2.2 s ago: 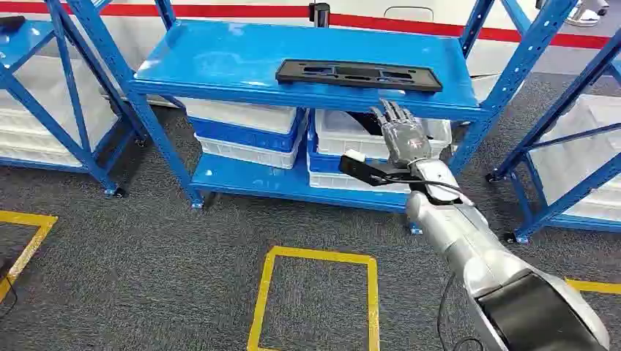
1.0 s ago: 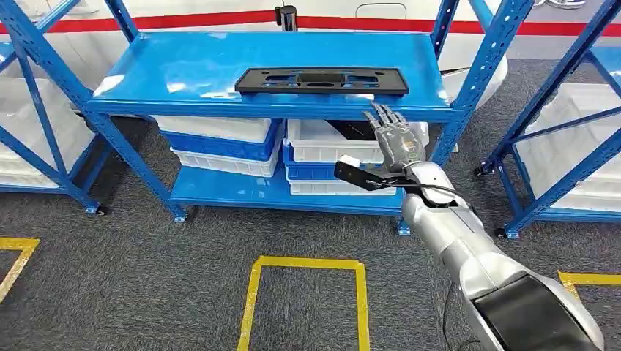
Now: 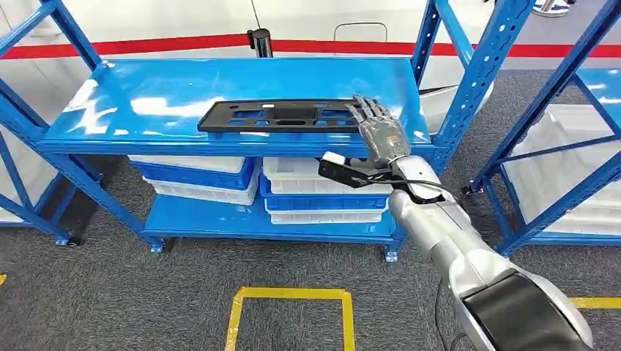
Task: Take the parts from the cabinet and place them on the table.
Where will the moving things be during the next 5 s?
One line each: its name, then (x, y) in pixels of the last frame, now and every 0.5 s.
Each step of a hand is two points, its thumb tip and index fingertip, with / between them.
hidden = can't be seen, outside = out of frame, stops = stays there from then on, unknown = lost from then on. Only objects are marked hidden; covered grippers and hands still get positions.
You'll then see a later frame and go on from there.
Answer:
black plastic license plate bracket: (289, 116) (305, 123) (295, 124) (298, 128) (285, 134) (281, 144) (289, 152) (290, 140) (305, 104) (321, 69) (346, 95)
right robot hand: (353, 155)/(347, 106) (315, 161)/(308, 106) (303, 172)/(290, 118) (299, 174)/(284, 118) (302, 174)/(289, 120) (304, 174)/(293, 127) (302, 172)/(294, 143) (308, 150)/(303, 134) (331, 103)/(327, 87) (354, 56)/(351, 41) (377, 83)/(376, 70)

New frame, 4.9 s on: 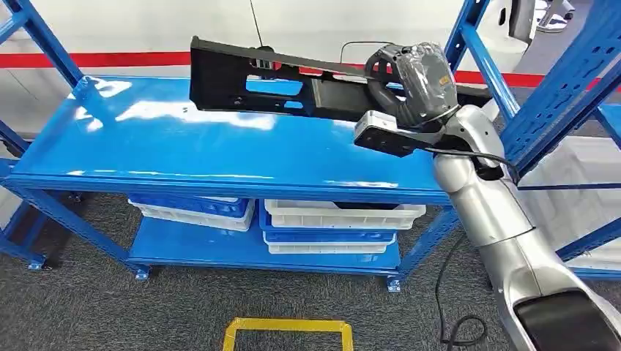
black plastic license plate bracket: (340, 90) (358, 103) (372, 109) (393, 124) (406, 136) (415, 150) (416, 161) (422, 165) (431, 170) (444, 174) (454, 175)
right robot hand: (372, 78)/(370, 65) (392, 93)/(391, 81) (405, 100)/(404, 89) (411, 106)/(409, 93) (417, 114)/(415, 99) (425, 122)/(423, 107) (426, 130)/(424, 115) (431, 135)/(429, 120) (443, 143)/(440, 127) (454, 148)/(452, 132) (463, 149)/(461, 135)

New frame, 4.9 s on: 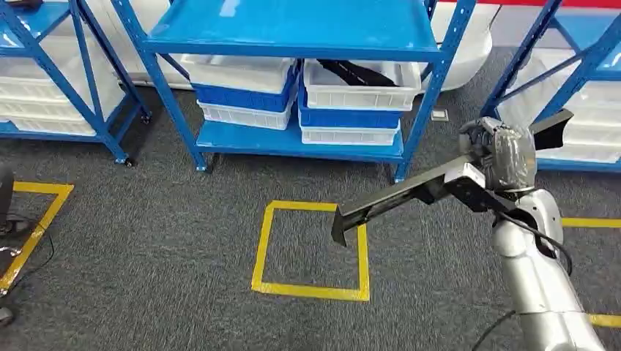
black plastic license plate bracket: (454, 175) (453, 175) (452, 174) (455, 173) (459, 175) (457, 175) (458, 180) (454, 184) (447, 187) (439, 193) (433, 205)
right robot hand: (463, 149)/(461, 135) (462, 149)/(460, 135) (460, 148)/(458, 133) (464, 147)/(462, 132) (466, 151)/(464, 137) (467, 151)/(465, 136) (467, 157)/(465, 142) (462, 162)/(460, 148) (454, 167)/(451, 153) (446, 174)/(443, 160) (439, 185)/(436, 171)
seated person's hand: outside outside outside outside outside outside outside outside outside (135, 40)/(144, 45) (206, 37)/(214, 42)

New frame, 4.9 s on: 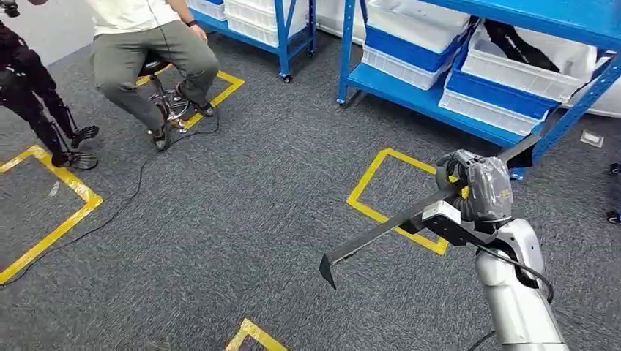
black plastic license plate bracket: (435, 204) (428, 208) (422, 208) (415, 208) (411, 208) (408, 208) (409, 212) stops
right robot hand: (441, 184)/(438, 170) (433, 190)/(430, 175) (425, 189)/(422, 174) (418, 188)/(414, 173) (413, 187)/(409, 172) (410, 187)/(406, 172) (412, 191)/(408, 175) stops
seated person's hand: (198, 38)/(206, 43) (241, 35)/(246, 41) (300, 37)/(305, 43) (360, 39)/(364, 45) (417, 45)/(419, 51) (475, 59)/(476, 65) (552, 89)/(555, 96) (601, 107)/(603, 113) outside outside outside

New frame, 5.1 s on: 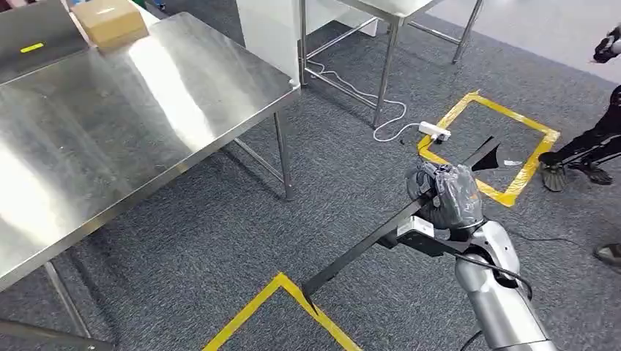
black plastic license plate bracket: (408, 216) (405, 215) (405, 219) (409, 218) (413, 217) (416, 206) (418, 188) (441, 148) (469, 102) (514, 113) (510, 118)
right robot hand: (411, 194)/(408, 179) (408, 193)/(404, 179) (410, 198)/(405, 184) (413, 197)/(408, 182) (415, 195)/(411, 181) (418, 185)/(414, 170) (421, 167)/(417, 153) (441, 129)/(437, 113) (465, 85)/(462, 68) (515, 91)/(513, 75) (508, 97)/(505, 81)

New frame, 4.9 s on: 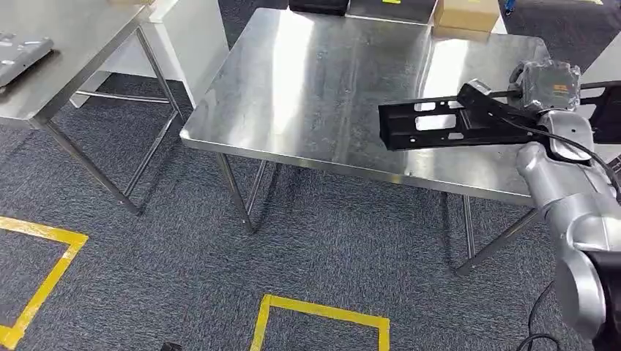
black plastic license plate bracket: (514, 118) (492, 118) (462, 131) (432, 144) (403, 156) (398, 165) (401, 167) (404, 167) (401, 167) (364, 172) (372, 175)
right robot hand: (513, 96)/(510, 80) (486, 103)/(483, 86) (459, 112)/(455, 95) (432, 122)/(428, 104) (406, 132)/(400, 112) (408, 142)/(400, 88) (419, 133)/(412, 80) (424, 139)/(423, 87) (432, 159)/(466, 112) (522, 115)/(528, 69) outside

